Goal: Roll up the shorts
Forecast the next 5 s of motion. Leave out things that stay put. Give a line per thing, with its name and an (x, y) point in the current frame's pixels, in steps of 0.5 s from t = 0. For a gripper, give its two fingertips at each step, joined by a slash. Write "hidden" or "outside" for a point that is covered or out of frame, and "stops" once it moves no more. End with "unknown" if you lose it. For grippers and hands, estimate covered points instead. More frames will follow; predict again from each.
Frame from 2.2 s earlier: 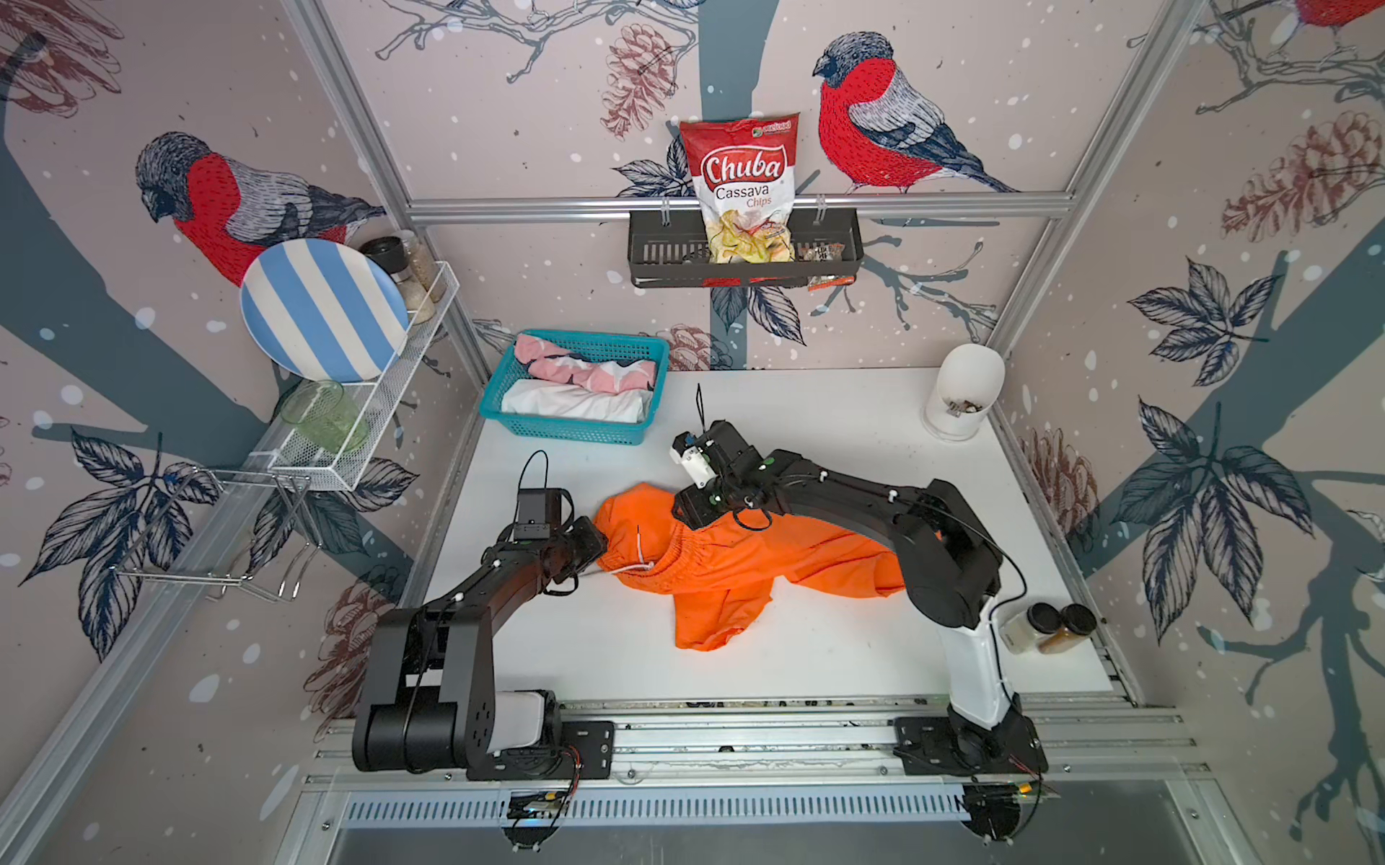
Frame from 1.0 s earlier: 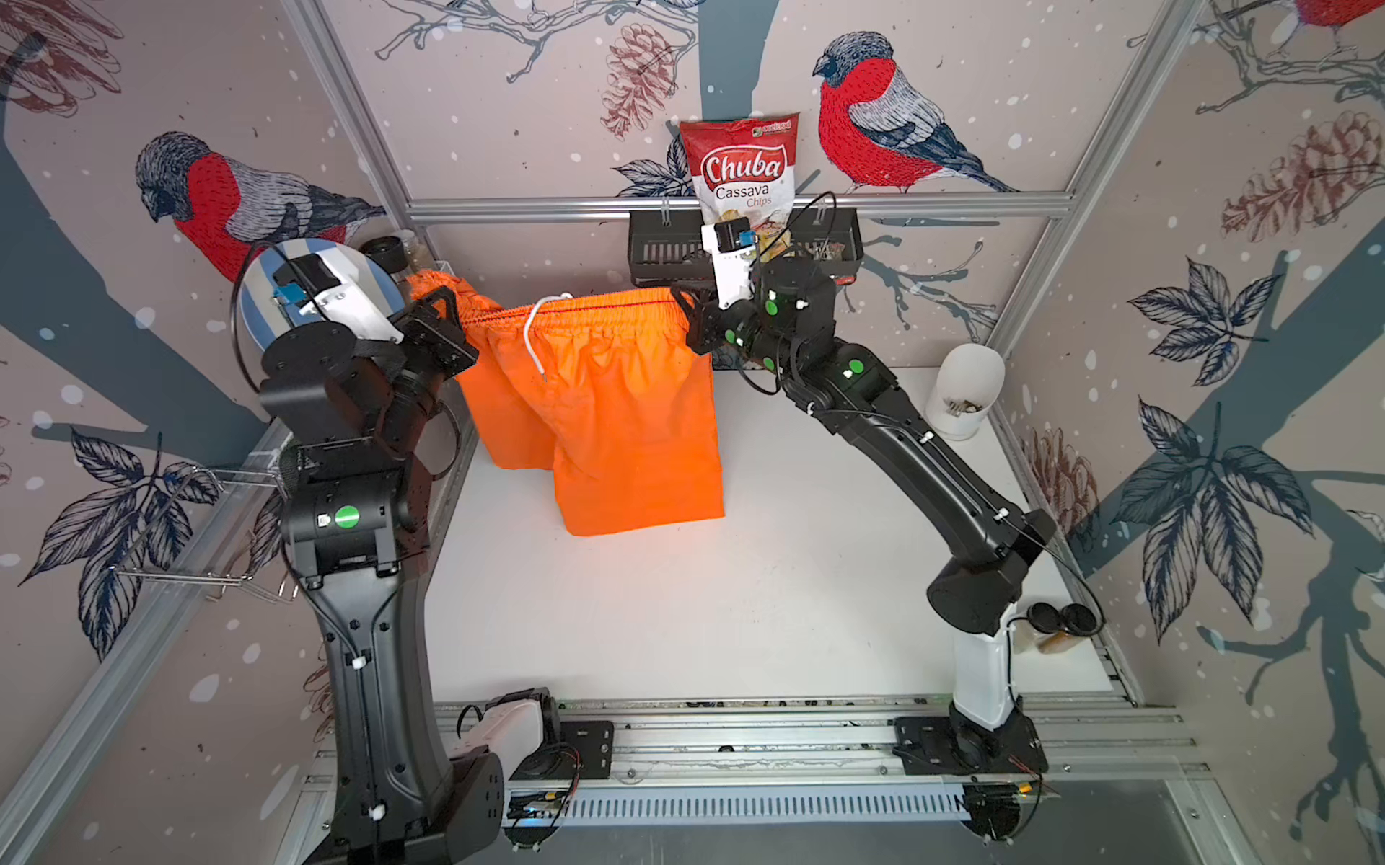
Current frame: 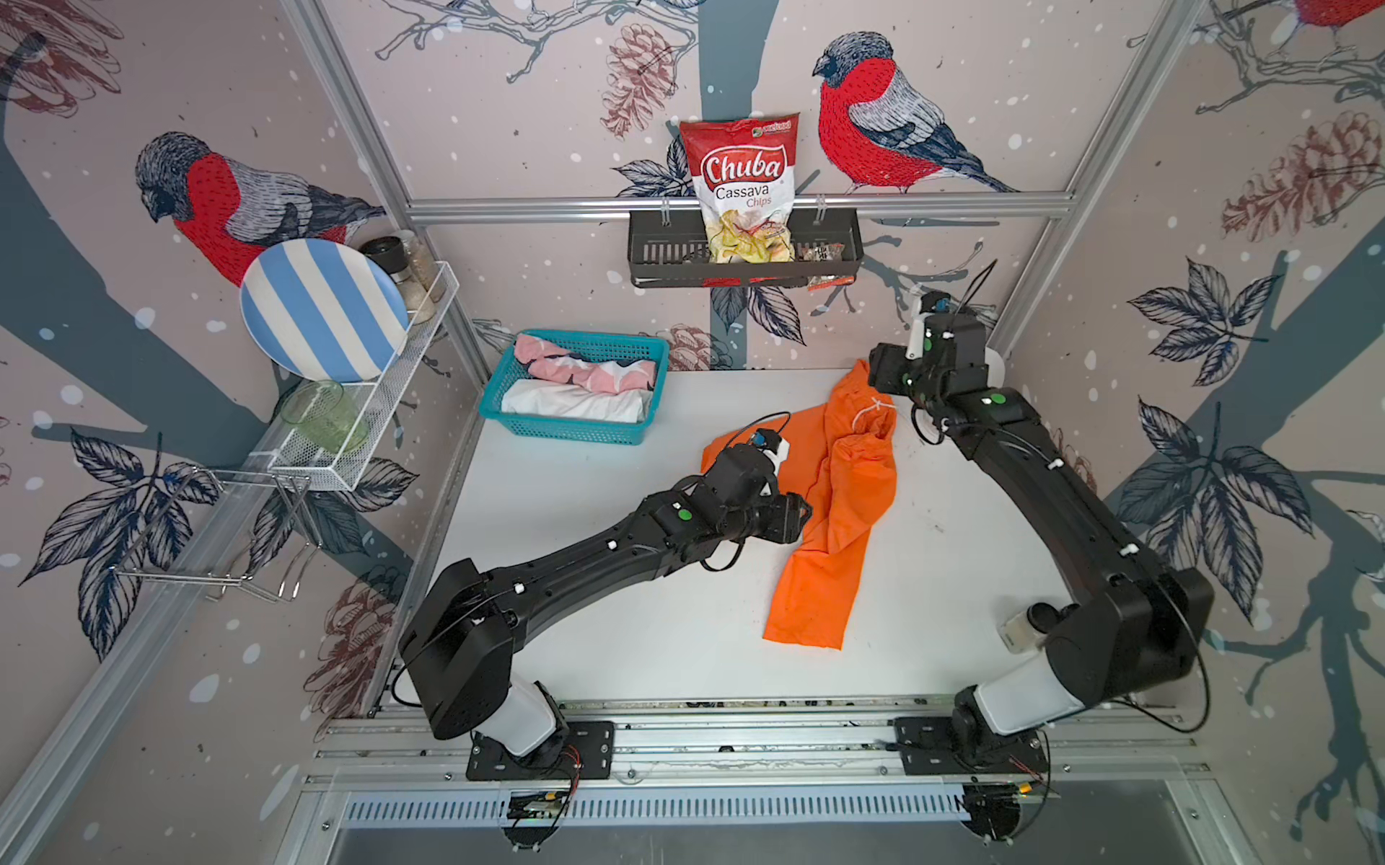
orange shorts: (822, 489) (822, 489) (822, 488) (817, 466) (771, 391) (747, 377) (741, 320) (757, 355) (770, 477) (776, 501) (782, 488)
robot's left gripper: (781, 505)/(811, 512) (761, 605)/(793, 616) (788, 617)/(803, 623) (757, 553)/(757, 553) (568, 338)/(568, 338) (472, 204)/(472, 204) (548, 138)/(548, 138) (571, 211)/(571, 211) (688, 491)/(688, 491) (692, 428)/(692, 428) (682, 404)/(710, 411)
robot's right gripper: (870, 354)/(907, 359) (846, 408)/(883, 414) (860, 440)/(894, 450) (877, 374)/(879, 375) (933, 290)/(935, 290) (965, 303)/(966, 303) (918, 289)/(919, 289) (942, 332)/(943, 333) (924, 472)/(925, 473) (932, 489)/(933, 490) (926, 439)/(956, 458)

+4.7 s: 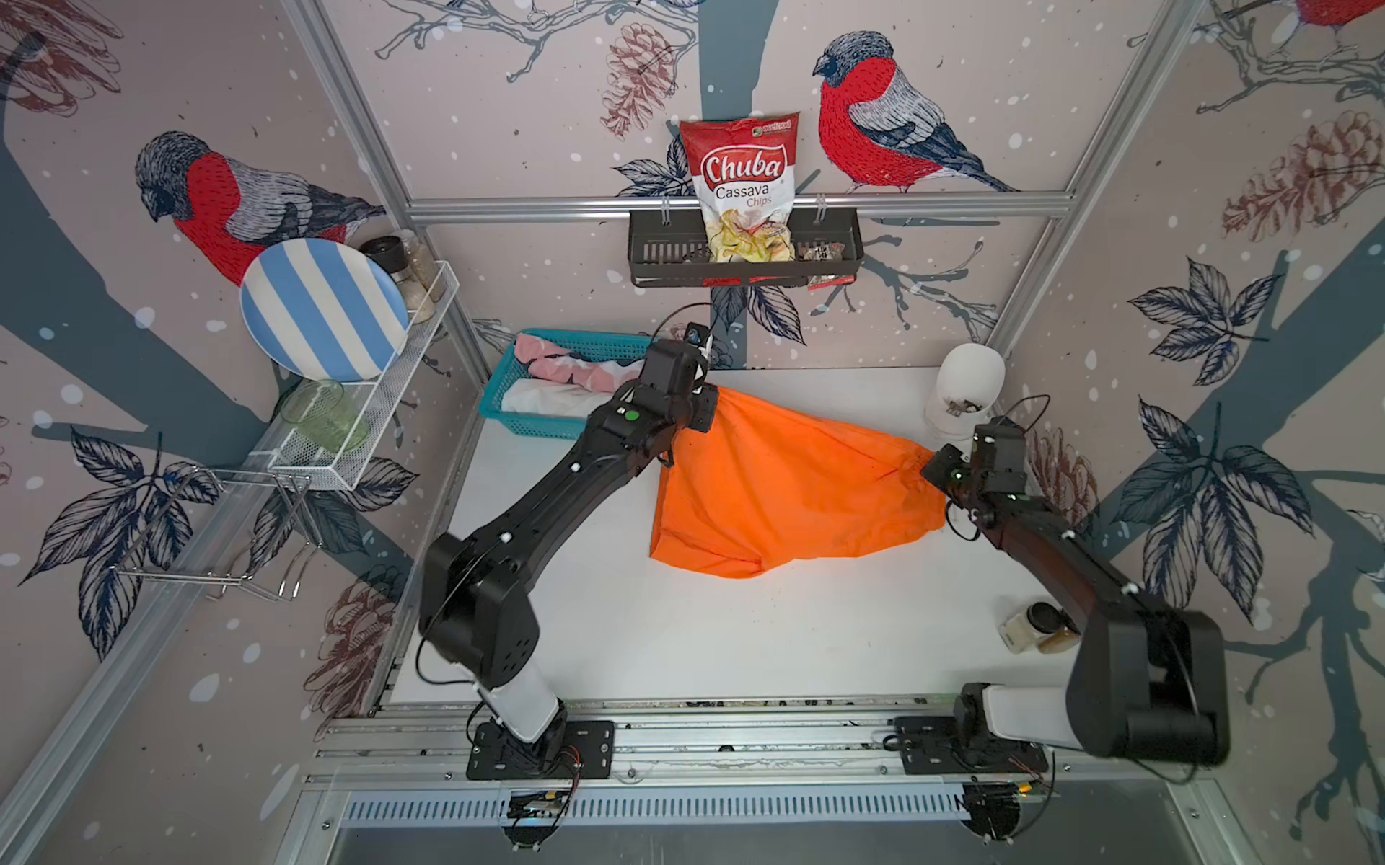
orange shorts: (779, 487) (783, 489) (783, 491) (783, 493) (779, 496) (774, 500) (770, 504) (768, 507) (771, 515) (778, 530) (783, 538)
robot's left gripper: (694, 387)/(699, 388) (678, 444)/(708, 449) (682, 557)/(705, 557) (660, 566)/(680, 562) (638, 574)/(653, 569) (643, 577)/(654, 573) (642, 577)/(651, 574) (649, 573)/(649, 572) (645, 569)/(645, 569) (620, 506)/(633, 500) (650, 503)/(660, 498)
robot's right gripper: (935, 460)/(938, 462) (903, 441)/(936, 456) (753, 489)/(778, 486) (677, 515)/(694, 508) (662, 526)/(674, 519) (665, 507)/(665, 507) (660, 544)/(661, 544) (659, 550)/(659, 550) (664, 597)/(665, 596) (710, 638)/(711, 638) (727, 645)/(727, 644)

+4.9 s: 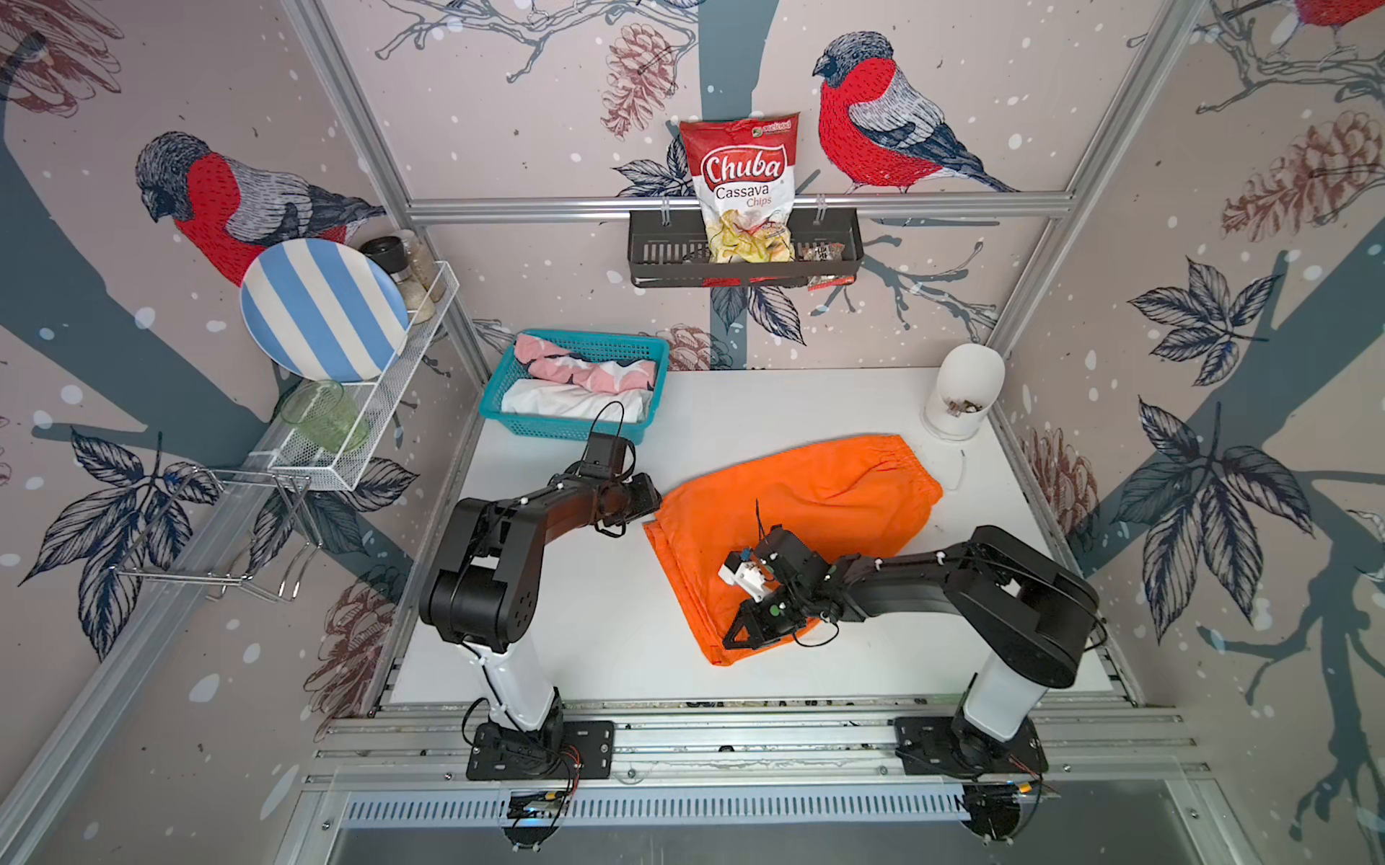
orange shorts: (783, 538) (784, 538) (785, 538) (786, 538) (780, 540) (764, 545) (754, 552) (751, 558) (756, 557) (771, 542) (779, 521)
robot's left gripper: (642, 506)/(660, 498) (658, 472)/(658, 472) (644, 492)/(666, 483) (667, 504)/(689, 493) (671, 469)/(673, 468) (645, 523)/(652, 521) (640, 536)/(643, 535) (632, 512)/(655, 503) (680, 582)/(703, 577) (711, 506)/(731, 502) (755, 424)/(774, 422)
robot's right gripper: (727, 645)/(727, 645) (732, 630)/(732, 630) (749, 620)/(750, 620) (760, 615)/(760, 615) (756, 600)/(757, 600) (738, 645)/(739, 645) (748, 635)/(748, 634) (749, 582)/(766, 578) (819, 502)/(838, 505) (841, 546)/(860, 549) (773, 566)/(788, 568)

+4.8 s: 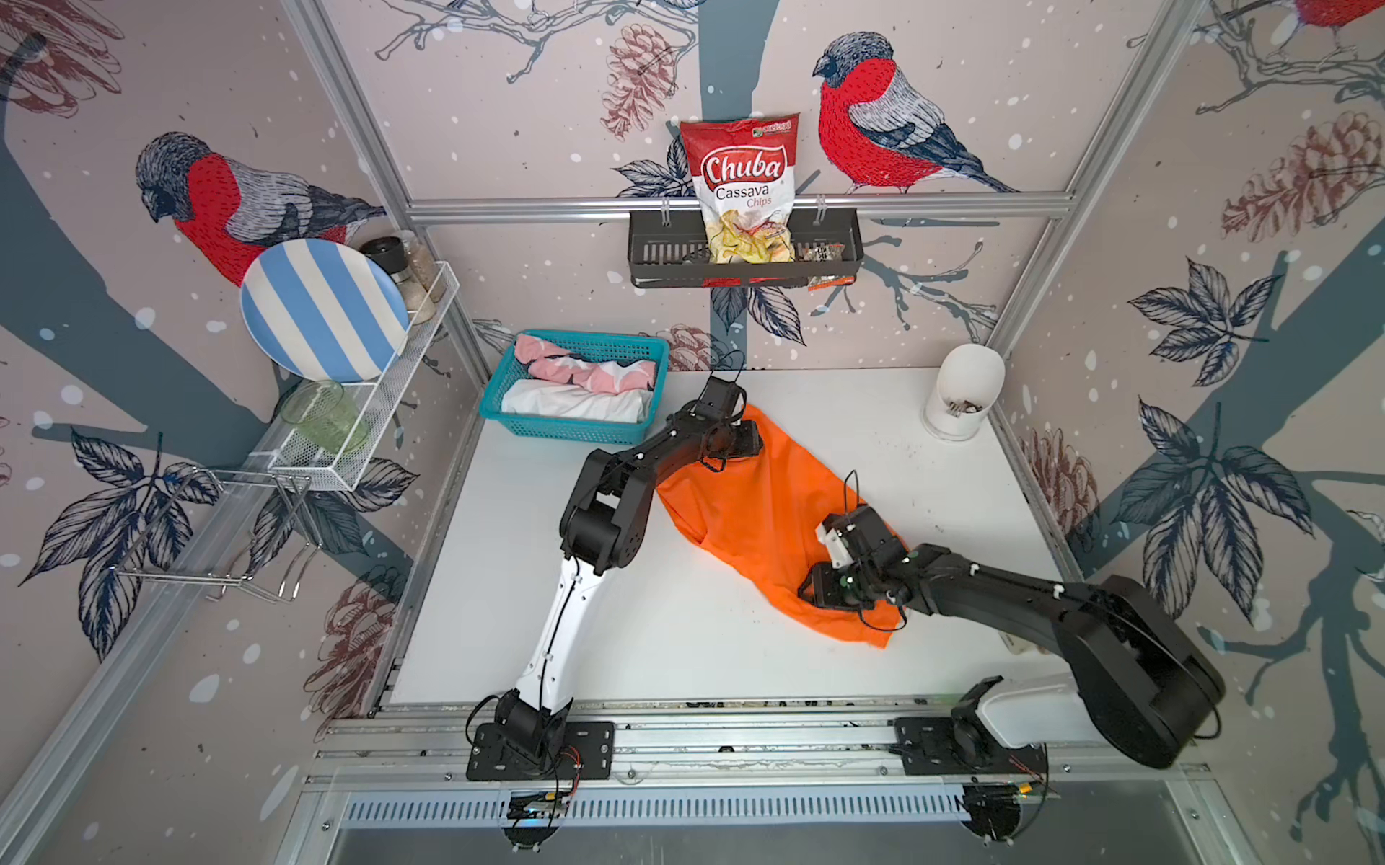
orange shorts: (781, 521) (777, 522) (772, 523) (767, 520) (763, 500) (759, 481) (755, 467) stops
robot's left gripper: (744, 445)/(762, 443) (754, 431)/(777, 431) (732, 524)/(754, 523) (719, 453)/(739, 451) (737, 520)/(761, 523) (719, 545)/(742, 546) (675, 593)/(708, 592) (677, 580)/(707, 573) (698, 569)/(701, 569) (699, 550)/(702, 549) (693, 551)/(695, 551)
robot's right gripper: (798, 594)/(815, 596) (814, 532)/(827, 537) (835, 556)/(846, 561) (789, 526)/(798, 529) (807, 618)/(816, 619) (767, 622)/(770, 623) (755, 553)/(759, 555) (768, 549)/(775, 551) (751, 565)/(771, 556) (725, 601)/(753, 551) (734, 557)/(768, 525)

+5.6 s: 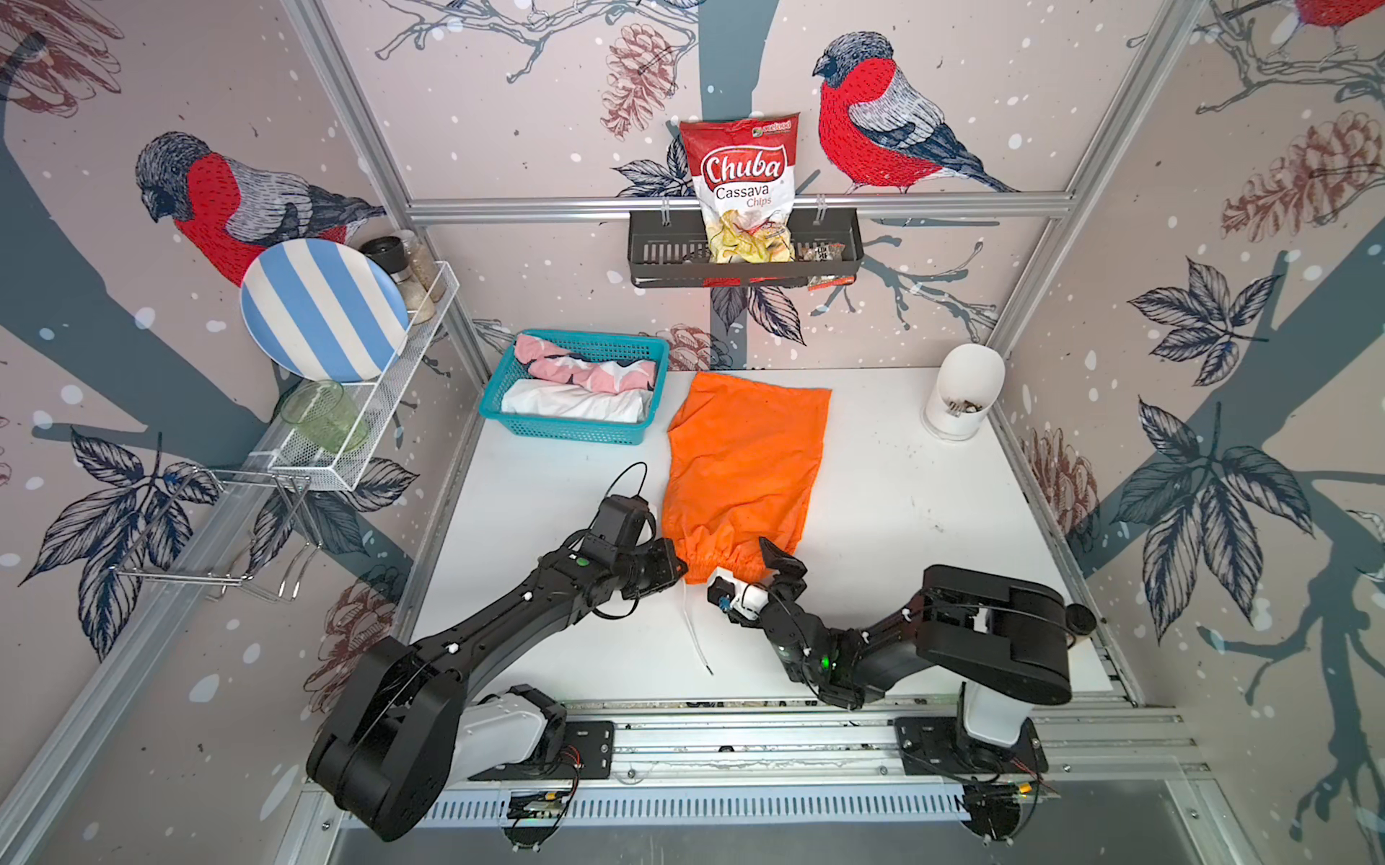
orange shorts: (742, 471) (741, 474) (735, 486) (729, 499) (729, 492) (731, 488) (731, 483) (731, 477) (737, 480) (744, 485) (748, 488)
robot's left gripper: (683, 569)/(685, 568) (680, 567)/(686, 565) (648, 547)/(672, 539) (681, 575)/(681, 575) (664, 582)/(674, 581) (656, 540)/(682, 537) (669, 559)/(687, 558) (669, 559)/(686, 558) (668, 553)/(682, 552) stops
robot's right gripper: (734, 574)/(761, 539) (741, 563)/(741, 562) (717, 609)/(718, 606) (720, 624)/(721, 620) (727, 599)/(729, 597) (729, 585)/(731, 585) (730, 582)/(740, 583) (731, 558)/(754, 543) (735, 556)/(742, 552) (721, 559)/(736, 548) (712, 584)/(727, 569)

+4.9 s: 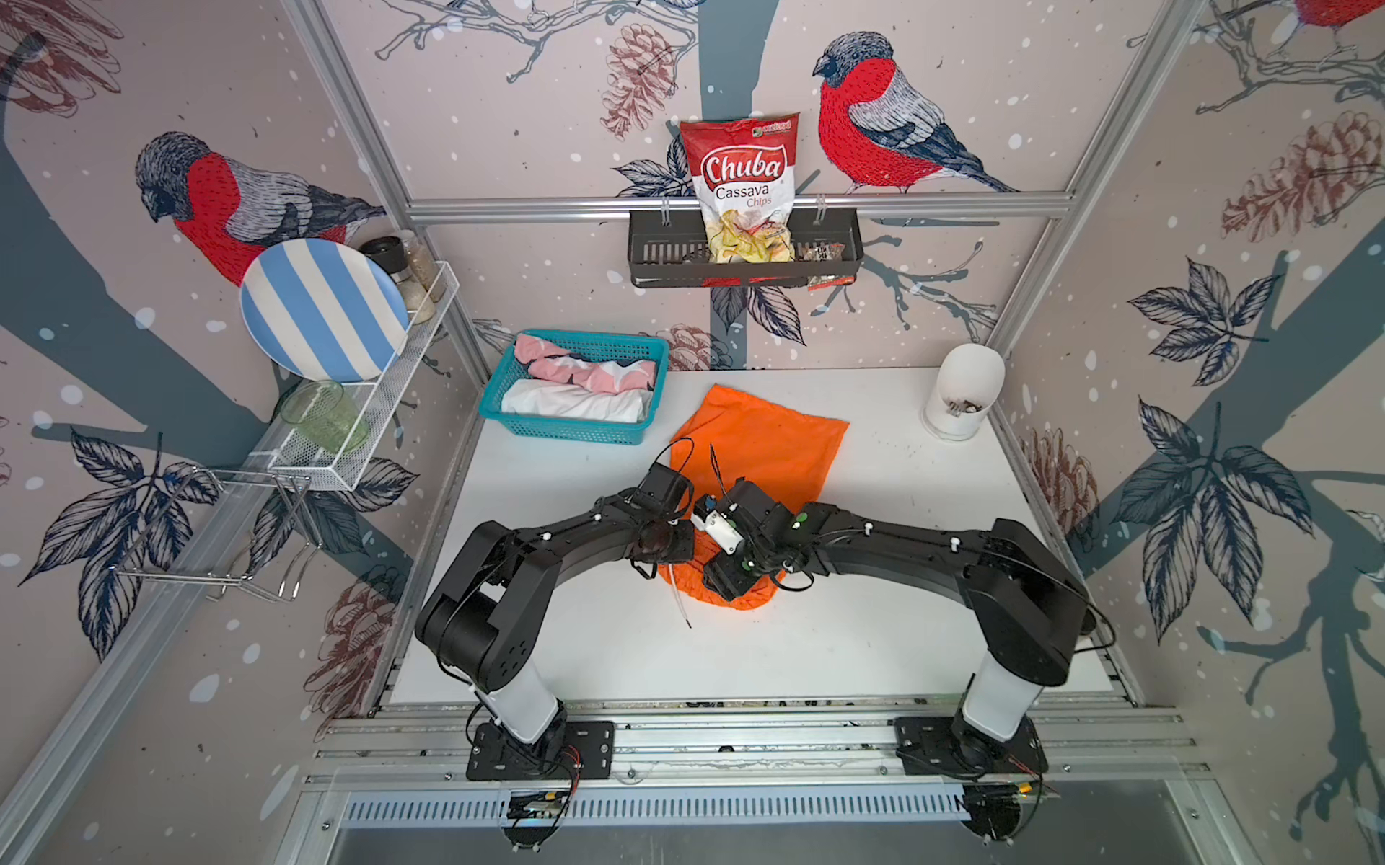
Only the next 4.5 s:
robot's left gripper: (678, 550)/(686, 550) (669, 543)/(690, 543) (647, 568)/(684, 560) (663, 561)/(692, 543) (681, 550)/(683, 549) (676, 553)/(678, 552) (669, 550)/(673, 547) (677, 557)/(681, 555) (666, 559)/(680, 550) (632, 553)/(662, 538)
robot's right gripper: (705, 584)/(729, 561) (733, 567)/(734, 567) (729, 567)/(730, 567) (727, 569)/(728, 569) (727, 561)/(738, 557) (697, 602)/(731, 557) (684, 580)/(717, 538) (727, 580)/(742, 557) (723, 575)/(724, 574) (704, 580)/(704, 580)

